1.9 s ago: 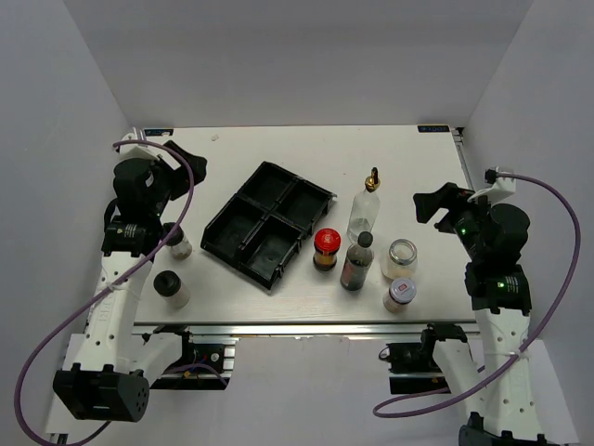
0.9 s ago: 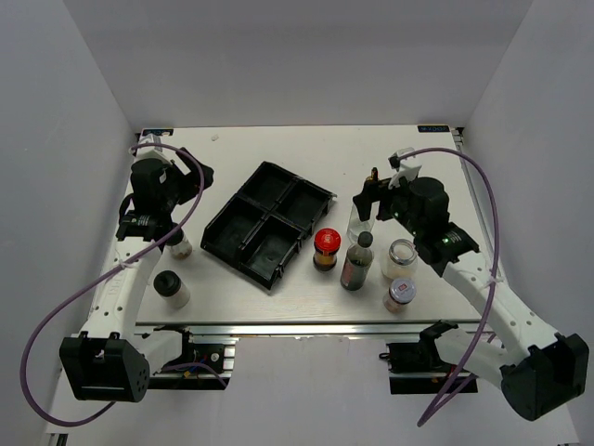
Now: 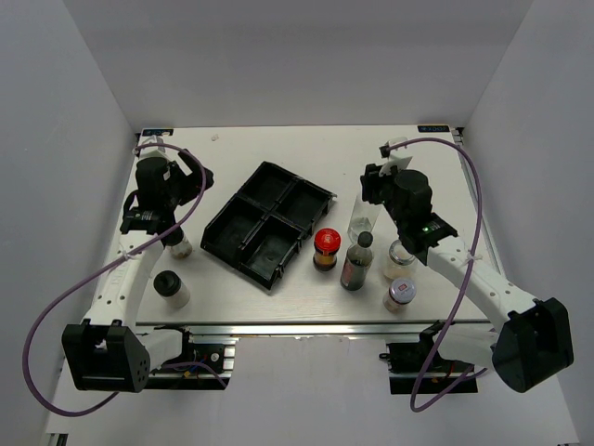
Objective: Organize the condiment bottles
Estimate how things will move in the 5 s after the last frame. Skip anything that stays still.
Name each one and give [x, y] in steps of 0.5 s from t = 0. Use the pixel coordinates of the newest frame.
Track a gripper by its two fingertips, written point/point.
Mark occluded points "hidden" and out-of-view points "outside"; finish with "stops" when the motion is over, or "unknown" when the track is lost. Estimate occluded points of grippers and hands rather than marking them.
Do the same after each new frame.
clear bottle with gold spout: [365, 210] [365, 209] [365, 169] [314, 143] [269, 153] [263, 170] [259, 179] stops
dark sauce bottle with black cap: [357, 263] [357, 263] [357, 263] [357, 263] [357, 263] [357, 263] [357, 263] [357, 263] [357, 263] [358, 262] [364, 253]
robot's left gripper: [185, 187]/[210, 172] [183, 188]/[208, 173] [181, 190]/[206, 174] [178, 190]/[203, 174] [176, 190]/[201, 173] [176, 192]/[202, 176] [178, 193]/[203, 177] [177, 196]/[203, 180] [173, 202]/[198, 183] stops
robot's right gripper: [362, 176]/[377, 173] [361, 181]/[373, 178] [362, 141]/[376, 138] [309, 94]/[321, 89] [254, 125]/[264, 119] [246, 156]/[255, 150] [237, 168]/[255, 155] [236, 157]/[259, 141] [276, 161]/[303, 147] [336, 216]/[366, 207] [344, 243]/[367, 236]

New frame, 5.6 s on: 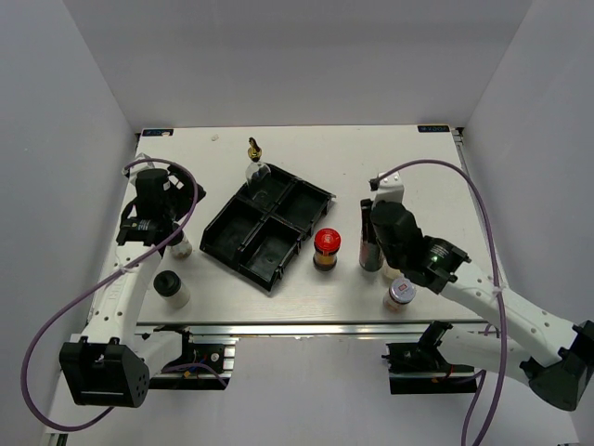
clear bottle with gold spout: [259, 179] [259, 179] [259, 179] [252, 178] [247, 178] stops
dark sauce bottle with black cap: [371, 241] [342, 159] [294, 153] [285, 151] [277, 148] [272, 153] [265, 168] [262, 171] stops
robot's left gripper: [176, 207]/[199, 187] [170, 199]/[194, 178] [169, 197]/[193, 177] [169, 197]/[193, 177] [169, 197]/[193, 177] [170, 198]/[194, 178] [171, 198]/[195, 178] [171, 197]/[195, 177] [171, 198]/[195, 178] [162, 208]/[185, 185] [155, 234]/[178, 211]
robot's right gripper: [365, 216]/[378, 213] [335, 131]/[348, 129] [285, 126]/[296, 122] [272, 124]/[281, 119] [267, 119]/[276, 114] [258, 119]/[268, 114] [252, 142]/[260, 136] [249, 149]/[260, 141] [243, 140]/[259, 128] [284, 130]/[307, 122] [327, 165]/[353, 163]

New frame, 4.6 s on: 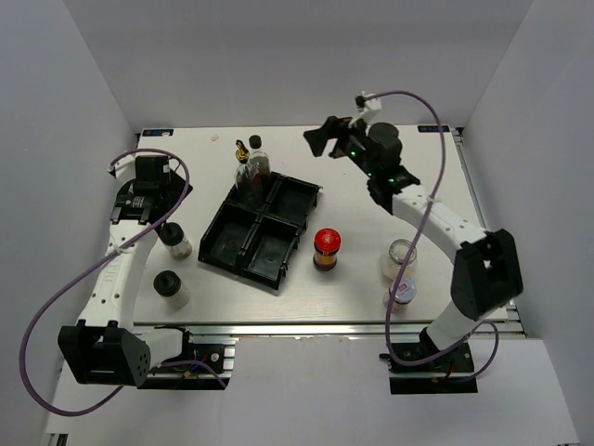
black-capped shaker with brown spice: [176, 241] [176, 241] [176, 241] [177, 240] [181, 231] [196, 210] [227, 216] [235, 223] stops
robot's left gripper: [158, 214]/[180, 190] [157, 236]/[180, 213] [159, 248]/[182, 227] [163, 247]/[181, 229] [166, 240]/[183, 224] [184, 209]/[204, 196] [213, 215]/[236, 208] [221, 220]/[242, 213] [220, 220]/[246, 212] [208, 220]/[236, 208] [167, 256]/[195, 235]
robot's right gripper: [303, 133]/[328, 128] [330, 171]/[357, 169] [339, 181]/[367, 179] [346, 184]/[374, 182] [360, 186]/[390, 185] [368, 191]/[398, 191] [371, 192]/[402, 194] [375, 193]/[405, 196] [379, 195]/[410, 199] [380, 197]/[411, 200] [382, 199]/[413, 203]

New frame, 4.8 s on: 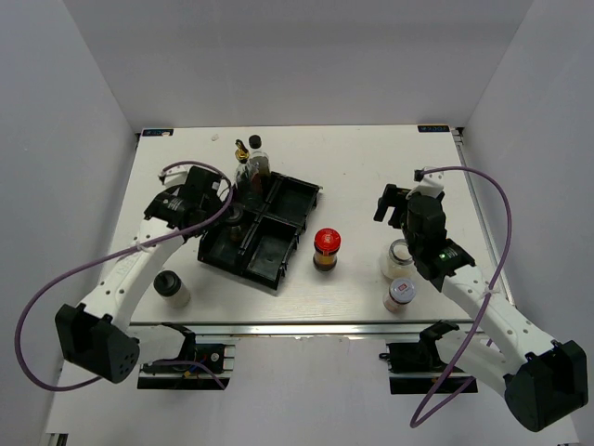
black-capped shaker with white powder: [172, 289] [172, 289] [172, 289] [172, 289] [172, 289] [173, 276] [177, 235] [201, 228] [217, 236] [222, 239] [224, 240]
robot's left gripper: [187, 234]/[216, 217] [150, 272]/[176, 248] [150, 294]/[175, 270] [155, 299]/[179, 275] [159, 296]/[177, 277] [163, 286]/[180, 268] [163, 240]/[182, 224] [184, 230]/[204, 217] [208, 235]/[229, 227] [208, 239]/[229, 230] [208, 239]/[234, 230]
robot's right gripper: [381, 199]/[412, 203] [383, 202]/[414, 205] [382, 204]/[412, 208] [381, 205]/[411, 208] [382, 205]/[412, 208] [385, 201]/[416, 205] [386, 202]/[416, 206] [386, 202]/[417, 206] [385, 202]/[416, 205] [376, 206]/[405, 206] [332, 235]/[355, 219]

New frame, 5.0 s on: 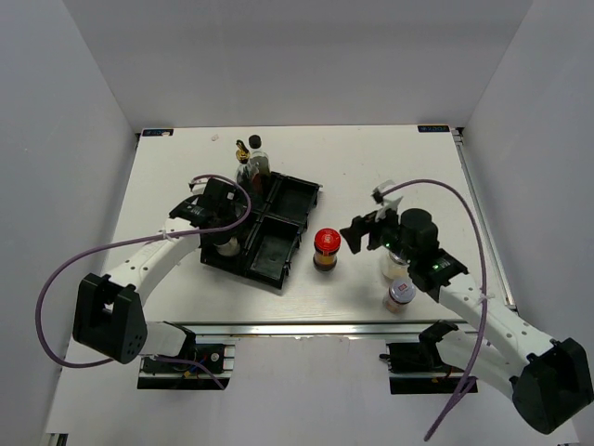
red-lidded sauce jar: [326, 249] [326, 249] [326, 248] [322, 240] [289, 229] [278, 228] stops
robot's left gripper: [210, 239]/[232, 231] [203, 236]/[232, 225] [190, 217]/[218, 199] [188, 212]/[214, 192] [186, 220]/[211, 199] [187, 226]/[213, 205] [188, 230]/[214, 210] stops
robot's right gripper: [340, 229]/[364, 216] [313, 243]/[334, 224] [314, 242]/[333, 228] [317, 242]/[336, 228] [273, 217]/[288, 198] [266, 229]/[281, 213] [265, 229]/[280, 212] [273, 205]/[296, 185] [385, 221]/[415, 228] [383, 238]/[413, 245] [387, 241]/[418, 246]

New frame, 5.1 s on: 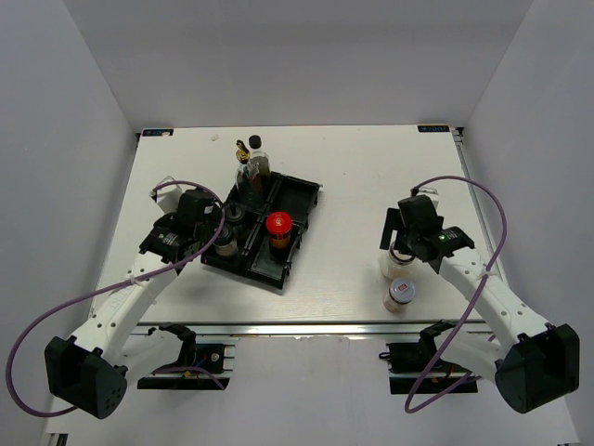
wide glass jar with silver lid: [399, 260] [397, 260] [392, 257] [345, 198] [307, 182] [296, 189] [295, 195] stops
robot's left gripper: [191, 233]/[216, 213] [192, 233]/[217, 213] [192, 233]/[217, 213] [192, 233]/[217, 213] [190, 234]/[216, 214] [189, 236]/[214, 215] [190, 238]/[215, 217] [190, 239]/[215, 218] [190, 240]/[215, 220] [182, 237]/[209, 217] [178, 238]/[207, 221]
robot's right gripper: [387, 241]/[418, 246] [385, 250]/[415, 253] [385, 246]/[410, 249] [342, 190]/[366, 190] [297, 167]/[321, 172] [288, 173]/[311, 179] [287, 182]/[310, 188] [285, 186]/[310, 192] [279, 175]/[307, 181] [366, 213]/[397, 220] [389, 278]/[421, 285]

